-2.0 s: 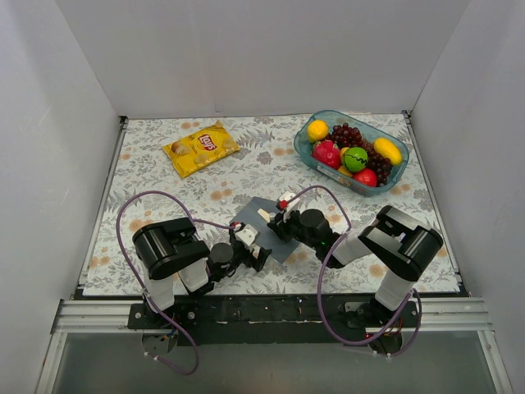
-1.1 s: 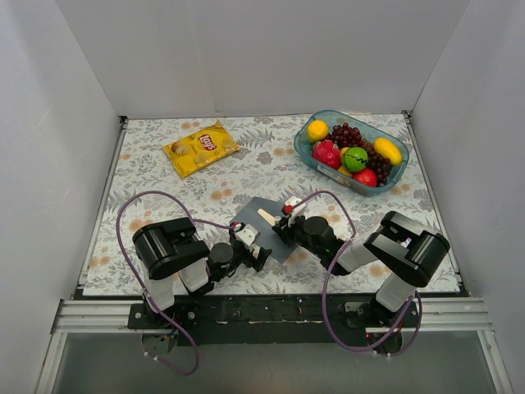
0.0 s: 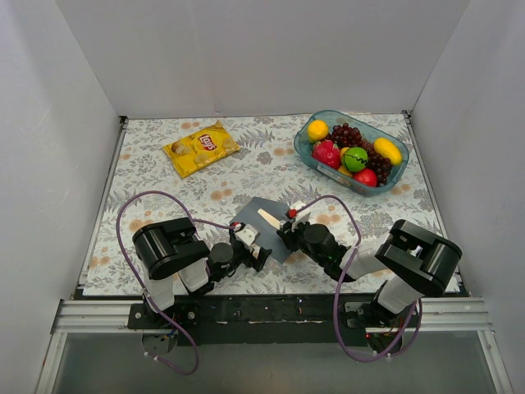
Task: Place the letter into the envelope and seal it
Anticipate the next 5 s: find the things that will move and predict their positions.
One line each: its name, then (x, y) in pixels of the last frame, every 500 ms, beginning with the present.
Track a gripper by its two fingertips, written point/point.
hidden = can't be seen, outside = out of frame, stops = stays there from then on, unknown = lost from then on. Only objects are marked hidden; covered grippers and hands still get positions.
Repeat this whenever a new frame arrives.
robot's right gripper: (279, 231)/(282, 229) (281, 232)/(284, 230) (281, 233)/(285, 231) (276, 228)/(280, 226) (266, 220)/(269, 217) (258, 219)/(261, 216) (264, 224)/(266, 221) (265, 228)/(268, 225) (260, 224)/(263, 221) (263, 225)/(266, 222) (266, 226)/(269, 223)

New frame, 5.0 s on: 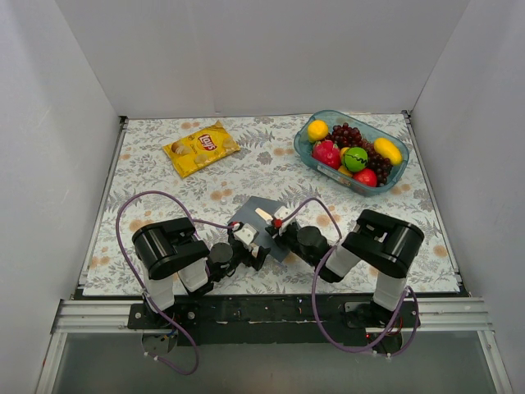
cream letter: (271, 222) (270, 222) (271, 222) (273, 223) (273, 223) (274, 223) (276, 224) (278, 228) stops
robot's left gripper: (251, 233)/(270, 249) (250, 233)/(269, 249) (250, 233)/(269, 249) (248, 233)/(267, 250) (252, 220)/(272, 237) (240, 223)/(266, 233) (238, 228)/(263, 234) (242, 223)/(267, 229) stops
robot's right gripper: (267, 226)/(270, 223) (256, 219)/(259, 216) (267, 228)/(269, 225) (265, 193)/(268, 190) (288, 178)/(292, 176) (300, 206)/(303, 204) (293, 205)/(296, 203) (290, 214)/(293, 212) (296, 210)/(299, 208) (303, 218)/(306, 217) (293, 220)/(296, 219)

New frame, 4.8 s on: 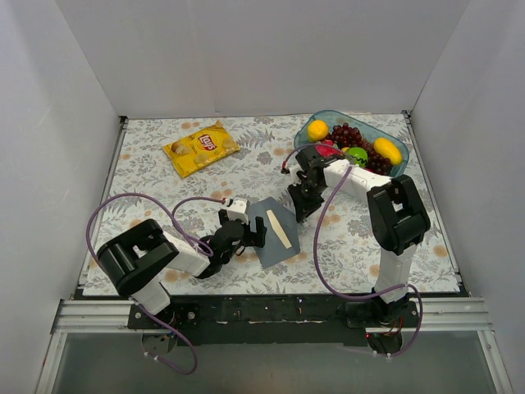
grey-blue envelope: (272, 233) (268, 235) (264, 237) (262, 238) (262, 238) (262, 238) (262, 238) (262, 238) (261, 236) stops
white glue stick: (302, 220) (291, 228) (283, 235) (281, 237) (281, 237) (281, 237) (281, 237) (280, 232) (280, 234) (279, 245) (278, 247)
robot's left gripper: (242, 223)/(266, 229) (243, 223)/(267, 228) (244, 223)/(268, 228) (236, 226)/(260, 229) (251, 215)/(253, 216) (271, 226)/(272, 227) (269, 233)/(270, 234) (263, 238)/(264, 239) (263, 232)/(264, 232) stops
robot's right gripper: (298, 220)/(301, 218) (286, 224)/(289, 223) (276, 237)/(279, 235) (273, 237)/(276, 235) (273, 237)/(275, 235) (273, 237)/(275, 235) (273, 237)/(275, 235) (272, 232)/(275, 230) (275, 235)/(278, 234) (268, 240)/(271, 240) (269, 248)/(272, 248)

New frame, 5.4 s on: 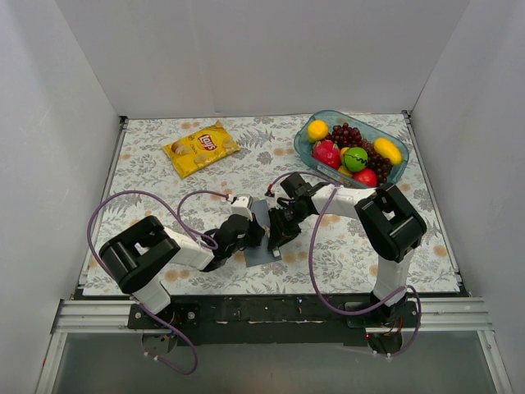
robot's left gripper: (263, 230)/(264, 230) (266, 238)/(267, 238) (259, 219)/(260, 220) (261, 226)/(262, 227) (261, 224)/(262, 224) (258, 213)/(259, 213) (259, 216)/(260, 216) (260, 219)/(262, 219) (260, 227)/(261, 227) (265, 236)/(267, 236) (265, 243)/(266, 243)

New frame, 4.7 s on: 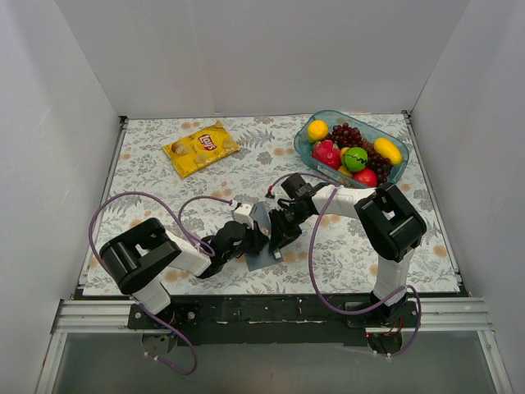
grey-blue envelope: (259, 236) (254, 245) (253, 249) (253, 250) (253, 251) (255, 261) stops
robot's left gripper: (267, 239)/(268, 240) (264, 244)/(265, 244) (256, 243)/(257, 243) (258, 246)/(259, 247) (266, 249)/(267, 250) (269, 255)/(271, 255) (268, 255)/(270, 256) (269, 255)/(270, 256) (264, 255)/(266, 256) (258, 253)/(259, 253) (251, 249)/(252, 248)

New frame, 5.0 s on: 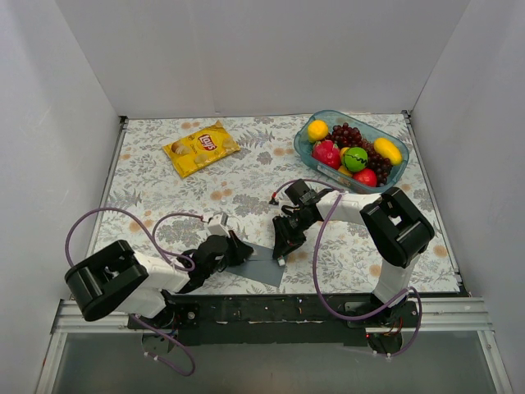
robot's left gripper: (250, 248)/(251, 248) (245, 237)/(246, 237) (249, 249)/(251, 249) (253, 253)/(254, 253) (250, 255)/(251, 255) (252, 257)/(253, 257) (260, 258)/(261, 258) (254, 261)/(256, 261) (251, 261)/(253, 261) (245, 259)/(247, 259) (237, 258)/(238, 257)

